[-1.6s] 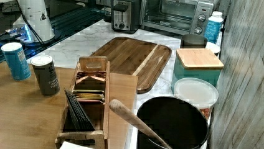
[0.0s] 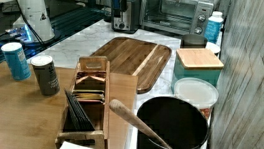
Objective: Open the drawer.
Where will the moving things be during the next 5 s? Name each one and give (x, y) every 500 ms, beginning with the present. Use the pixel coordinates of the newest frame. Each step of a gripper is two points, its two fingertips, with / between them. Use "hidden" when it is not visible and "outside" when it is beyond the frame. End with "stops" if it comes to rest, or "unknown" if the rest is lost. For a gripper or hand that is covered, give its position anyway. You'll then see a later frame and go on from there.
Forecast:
black robot gripper: (117, 17)/(124, 12) (109, 30)/(116, 22) (101, 42)/(109, 33) (94, 55)/(101, 44) (85, 59)/(96, 51) (81, 63)/(94, 55) (79, 68)/(94, 59) (78, 71)/(95, 63) (77, 72)/(96, 66) stops

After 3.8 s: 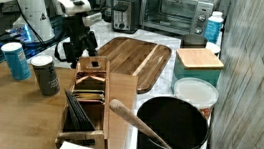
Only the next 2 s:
black robot gripper: (77, 72)/(95, 66) (77, 72)/(96, 66) (77, 72)/(97, 66) (89, 58)/(104, 52) (101, 44)/(111, 38)

